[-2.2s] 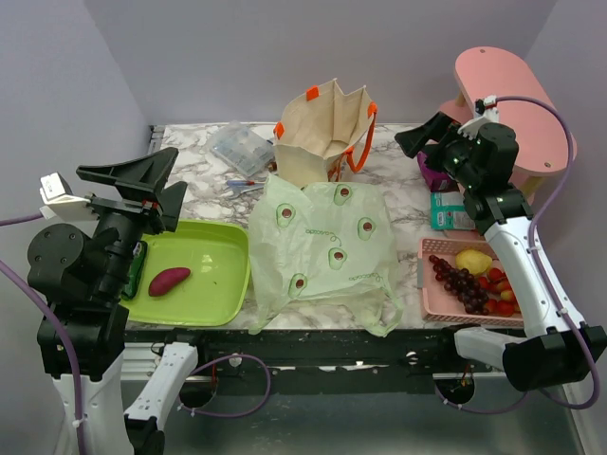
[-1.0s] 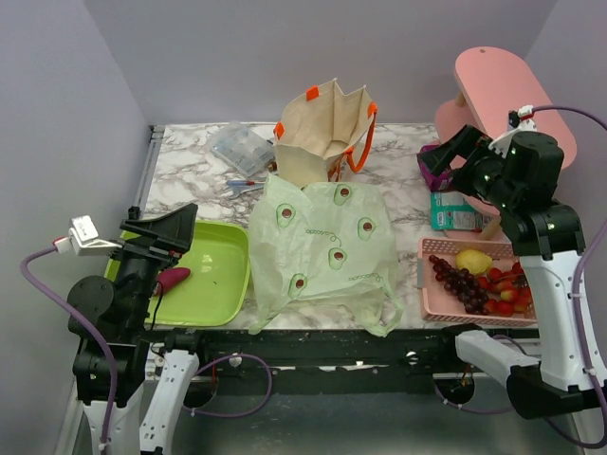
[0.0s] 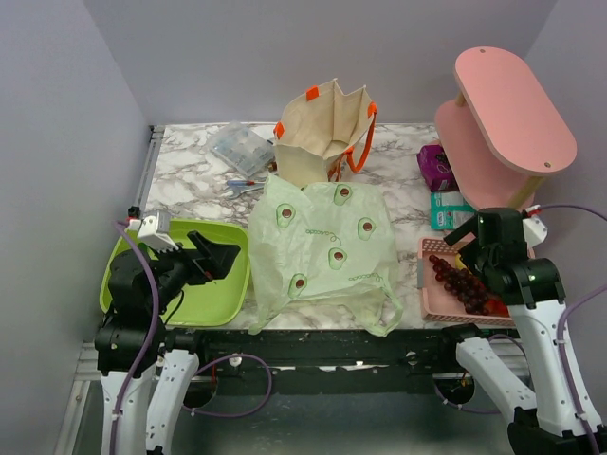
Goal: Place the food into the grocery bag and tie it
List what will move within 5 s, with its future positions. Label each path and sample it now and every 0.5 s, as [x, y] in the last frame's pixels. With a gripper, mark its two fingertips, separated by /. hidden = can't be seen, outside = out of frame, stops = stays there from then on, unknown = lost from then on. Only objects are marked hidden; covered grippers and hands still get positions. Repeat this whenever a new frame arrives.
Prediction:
dark purple grape bunch: [461, 285] [461, 285] [461, 285] [461, 285] [461, 285] [460, 284] [455, 278] [444, 254] [435, 231] [437, 228] [442, 229]
robot's left gripper: [210, 249]/[238, 245] [210, 262]/[239, 260] [206, 262]/[236, 260] [204, 261]/[234, 258] [203, 261]/[233, 258] [203, 261]/[233, 258] [203, 261]/[233, 258] [205, 262]/[235, 259] [219, 250]/[248, 257] [258, 237]/[284, 263] [310, 261]/[321, 291]
robot's right gripper: [453, 237]/[479, 267] [447, 256]/[469, 285] [448, 257]/[460, 275] [451, 263]/[460, 277] [450, 265]/[458, 277] [456, 270]/[456, 270] [459, 252]/[460, 253] [444, 245]/[444, 246] [448, 215]/[448, 215] [451, 206]/[451, 206] [460, 212]/[460, 212]

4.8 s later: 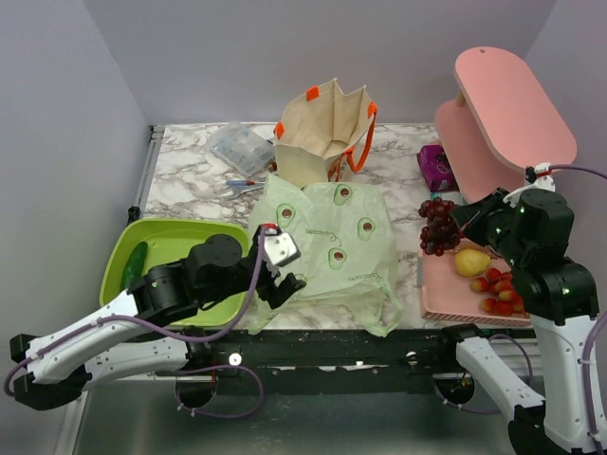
light green avocado-print plastic bag: [323, 248] [323, 248] [323, 248] [323, 248] [325, 248] [333, 248] [341, 248] [351, 248] [370, 258] stops
dark purple grape bunch: [440, 227] [444, 232] [444, 236] [448, 242] [443, 245] [425, 250] [407, 254] [392, 255] [387, 259] [387, 256] [386, 251]
robot's left gripper: [290, 252]/[305, 281] [329, 268]/[337, 299] [339, 280]/[343, 306] [341, 278]/[343, 292] [342, 278]/[342, 278] [346, 256]/[346, 257] [352, 241]/[352, 241] [354, 228]/[355, 228] [361, 220]/[361, 220] [365, 219]/[365, 219] [364, 213]/[364, 213]
robot's right gripper: [455, 209]/[456, 209] [461, 216]/[461, 216] [460, 222]/[461, 222] [459, 228]/[459, 228] [458, 230]/[458, 230] [435, 232]/[435, 232] [412, 235]/[413, 235] [407, 240]/[407, 240] [403, 240]/[403, 240] [398, 236]/[398, 236] [397, 230]/[397, 230]

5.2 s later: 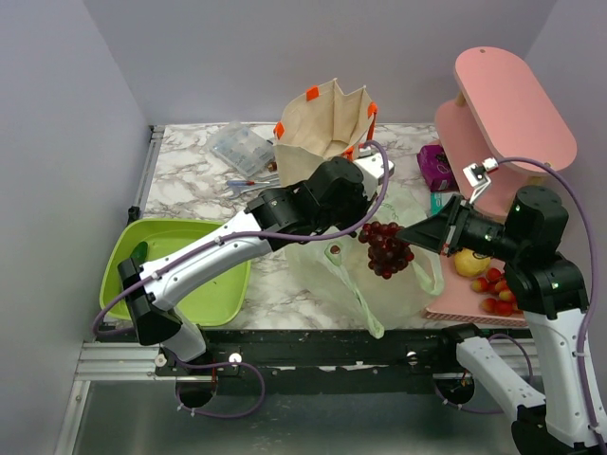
dark purple grape bunch: [386, 248] [382, 251] [375, 270] [374, 272] [374, 274] stops
robot's left gripper: [365, 214]/[365, 214] [374, 209]/[374, 209] [379, 207]/[380, 207] [375, 213]/[375, 213] [364, 240]/[364, 240] [361, 249]/[361, 249] [358, 253]/[358, 253] [358, 254]/[358, 254] [353, 255]/[353, 255] stops
robot's right gripper: [397, 231]/[398, 231] [393, 234]/[393, 234] [384, 227]/[396, 234] [387, 223]/[406, 231] [425, 231]/[458, 244] [445, 238]/[479, 258] [458, 235]/[489, 260] [469, 247]/[489, 278] [486, 247]/[503, 280] [516, 250]/[531, 283] [541, 259]/[549, 293]

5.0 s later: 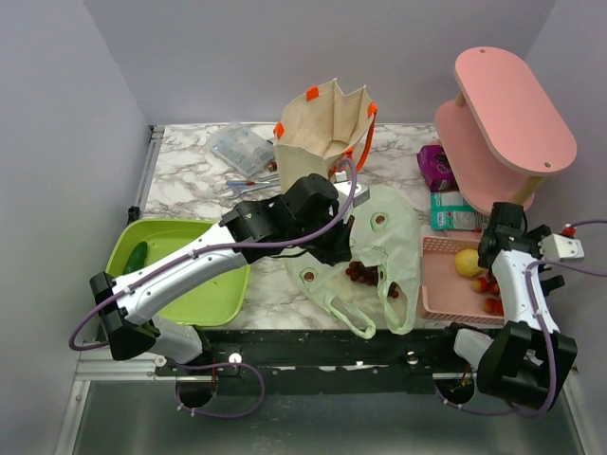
red and yellow lychee bunch: [501, 291] [501, 289] [501, 275] [501, 257] [490, 245] [465, 239] [446, 228] [442, 232] [434, 239] [421, 250] [407, 270]
robot's left gripper: [351, 257]/[351, 257] [355, 254]/[355, 254] [357, 254]/[357, 254] [357, 253]/[357, 253] [359, 253]/[359, 253] [361, 251]/[362, 251] [364, 247]/[364, 247] [366, 247]/[366, 247] [366, 241]/[366, 241] [375, 237]/[375, 237] [385, 240]/[385, 240]
robot's right gripper: [540, 259]/[548, 294] [527, 258]/[536, 287] [528, 276]/[528, 276] [543, 251]/[543, 252] [530, 241]/[530, 242] [494, 228]/[494, 228] [475, 219]/[475, 219] [470, 227]/[470, 228] [474, 216]/[474, 216] [444, 225]/[445, 225] [421, 242]/[422, 242]

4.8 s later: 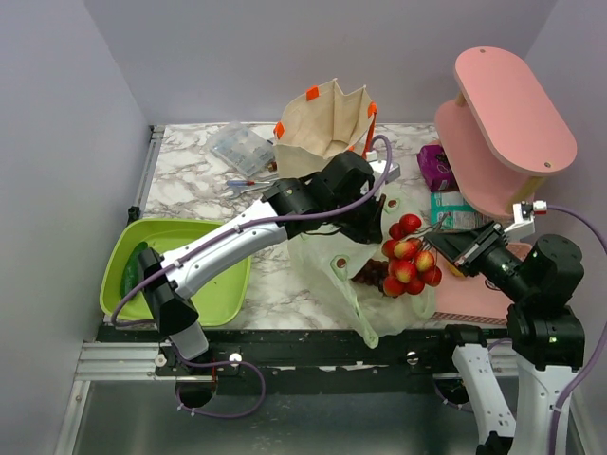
light green avocado-print plastic bag: [361, 260] [358, 259] [360, 256] [359, 255] [354, 253] [351, 250] [350, 252] [353, 254] stops
dark purple grape bunch: [376, 274] [376, 274] hidden hidden hidden [365, 271] [364, 266] [367, 267] [372, 271] stops
red and yellow lychee bunch: [410, 259] [402, 286] [396, 294] [387, 282] [363, 265] [351, 256] hidden [341, 255] stops
robot's left gripper: [381, 238]/[381, 238] [389, 241]/[389, 241] [395, 225]/[395, 225] [400, 225]/[400, 225] [385, 206]/[385, 206] [365, 199]/[366, 199] [361, 193]/[361, 193] [354, 207]/[362, 208] [325, 212]/[359, 220] [317, 286]/[350, 299] [354, 297]/[380, 300]
robot's right gripper: [428, 234]/[428, 234] [415, 261]/[415, 261] [407, 270]/[408, 270] [400, 254]/[400, 254] [390, 224]/[391, 224] [352, 218]/[352, 218] [334, 212]/[346, 222] [356, 219]/[373, 227] [375, 247]/[392, 254] [383, 262]/[401, 268] [380, 261]/[398, 266]

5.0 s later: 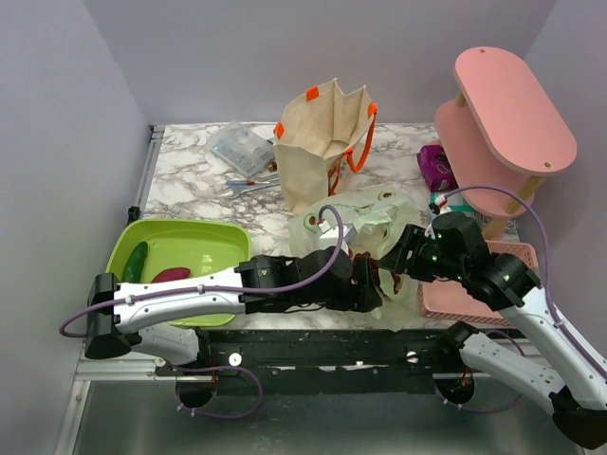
light green avocado-print plastic bag: [356, 255] [356, 255] [356, 255] [356, 254] [350, 242] [339, 239] [330, 245] [328, 251] [328, 253] stops
dark purple grape bunch: [372, 271] [372, 271] [372, 271] [371, 270] [369, 270] [348, 268] [336, 273] [333, 279] [333, 281] stops
red and yellow lychee bunch: [340, 255] [340, 255] [340, 255] [340, 254] [328, 243] [322, 237] [314, 241] [310, 245] stops
robot's left gripper: [353, 297]/[380, 300] [354, 296]/[373, 293] [367, 293]/[376, 292] [367, 295]/[367, 295] [327, 261]/[327, 261] [298, 207]/[299, 207] [282, 218]/[282, 218] [224, 268]/[254, 264] [176, 282]/[211, 268] [163, 277]/[194, 256] [149, 284]/[175, 258]
robot's right gripper: [380, 262]/[398, 267] [376, 262]/[393, 267] [374, 262]/[391, 266] [380, 265]/[380, 265] [373, 249]/[373, 249] [360, 240]/[360, 240] [351, 247]/[352, 247] [350, 256]/[350, 256] [352, 260]/[352, 260] [352, 264]/[352, 264] [351, 268]/[351, 268]

